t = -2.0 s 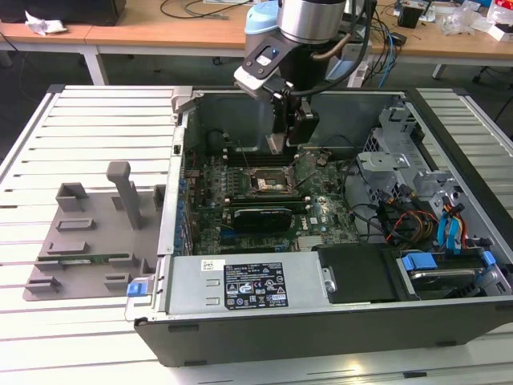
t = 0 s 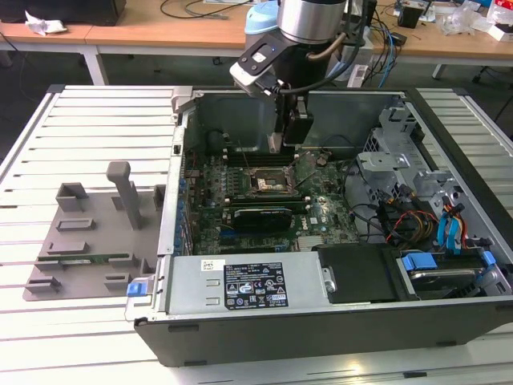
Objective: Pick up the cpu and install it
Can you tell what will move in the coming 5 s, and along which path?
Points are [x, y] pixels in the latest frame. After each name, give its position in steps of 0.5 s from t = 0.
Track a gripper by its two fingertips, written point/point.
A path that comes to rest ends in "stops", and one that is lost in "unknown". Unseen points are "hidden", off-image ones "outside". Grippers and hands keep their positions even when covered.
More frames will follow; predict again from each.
silver square CPU: [281, 142] [281, 142] [281, 142] [281, 142] [281, 143] [280, 145] [280, 147] [280, 149] [279, 151] stops
gripper: [284, 159]/[280, 140] [283, 159]/[281, 140] [284, 159]/[281, 140] [285, 159]/[279, 141] [285, 160]/[279, 141] [285, 161]/[279, 143] [285, 163]/[279, 145] [284, 165]/[279, 147] [284, 167]/[278, 149] stops

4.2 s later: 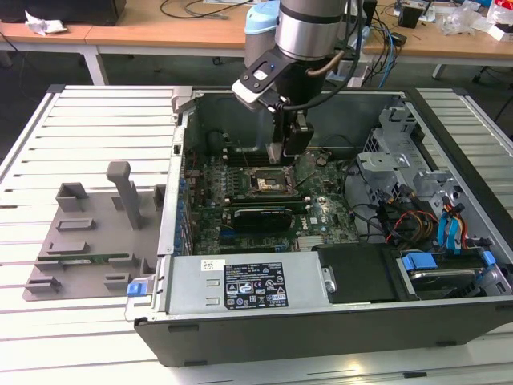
silver square CPU: [279, 152] [278, 154] [278, 156] [277, 157] [276, 157] [275, 158] [275, 160] [275, 162] [274, 165] [274, 167] [274, 169]
gripper: [284, 168]/[278, 150] [283, 170]/[278, 152] [283, 172]/[278, 154] [281, 174]/[276, 156] [279, 174]/[274, 156] [279, 174]/[274, 156] [278, 177]/[274, 159] [278, 179]/[274, 161] [277, 181]/[273, 164] [277, 183]/[273, 166] [276, 185]/[273, 168]

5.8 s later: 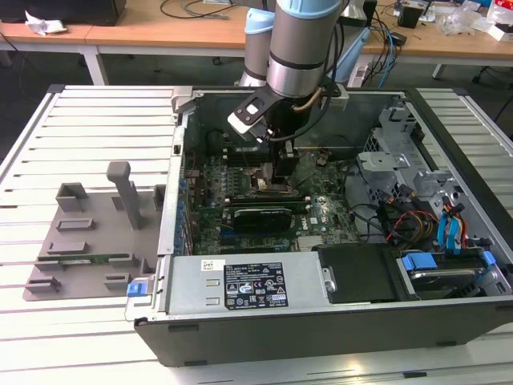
gripper: [276, 187]/[272, 169] [275, 189]/[272, 172] [275, 191]/[271, 174] [272, 192]/[269, 175] [271, 193]/[268, 176] [270, 195]/[268, 178] stops

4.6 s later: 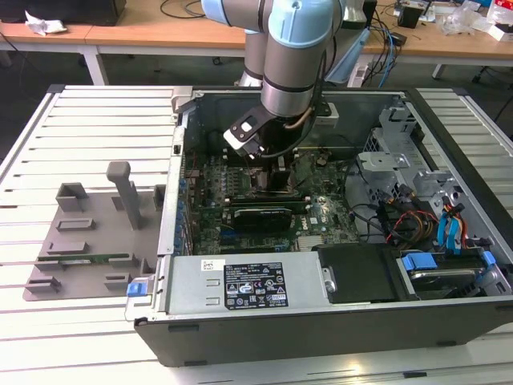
gripper: [271, 198]/[268, 178] [271, 198]/[268, 178] [274, 197]/[271, 177] [275, 195]/[272, 176] [275, 192]/[273, 173] [275, 181]/[274, 176] [276, 170]/[276, 170] [277, 160]/[277, 160] [278, 150]/[278, 150] stops

